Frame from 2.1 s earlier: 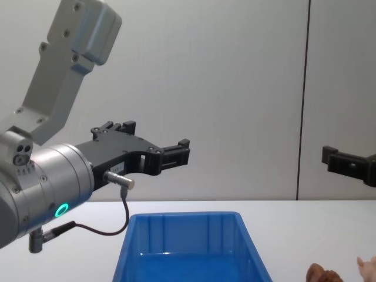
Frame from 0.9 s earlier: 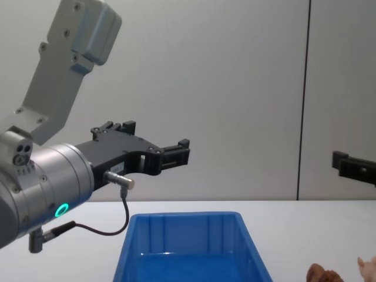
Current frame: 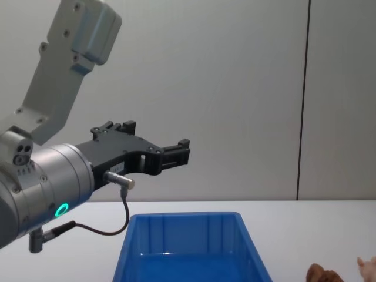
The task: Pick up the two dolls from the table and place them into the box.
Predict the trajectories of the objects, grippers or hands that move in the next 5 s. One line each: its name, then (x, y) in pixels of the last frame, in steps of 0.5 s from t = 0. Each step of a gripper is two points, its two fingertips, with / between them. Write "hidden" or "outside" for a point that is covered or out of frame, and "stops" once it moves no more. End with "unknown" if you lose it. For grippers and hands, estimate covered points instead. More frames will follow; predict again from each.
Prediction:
pink toy pig: (371, 276) (371, 276) (371, 276) (370, 276) (370, 266) (361, 223) (317, 193) (254, 180) (163, 276) stops
robot's right gripper: outside outside outside outside outside (361, 241)/outside (317, 196)/(333, 190) (249, 189)/(263, 183) (203, 199)/(230, 188) (222, 200)/(260, 186) (263, 217)/(303, 202)

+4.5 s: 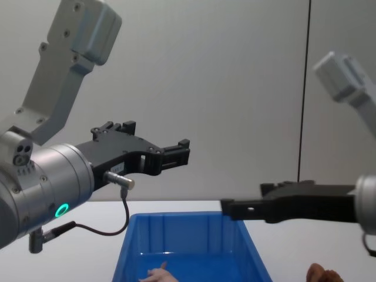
brown toy lion: (323, 278) (323, 278) (323, 278) (323, 278) (322, 278) (319, 261) (297, 222) (249, 187) (211, 217) (174, 247) (166, 253)
robot's right gripper: (222, 200)/(260, 186) (263, 217)/(303, 202) (285, 249)/(326, 235) (295, 278)/(338, 265) outside/(340, 281) (324, 275)/(339, 270) (306, 213)/(321, 206) (253, 175)/(268, 170) (214, 187)/(244, 176) (246, 187)/(284, 170) (292, 211)/(329, 193)

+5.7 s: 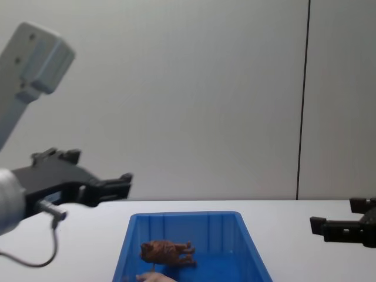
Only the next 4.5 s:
blue toy figure: hidden hidden hidden hidden hidden hidden hidden (61, 263) (96, 224) (134, 247)
robot's left gripper: (76, 162)/(123, 188) (39, 198)/(86, 223) (24, 235)/(70, 261) (11, 264)/outside outside outside outside outside (81, 225)/(99, 235) (151, 178)/(184, 201)

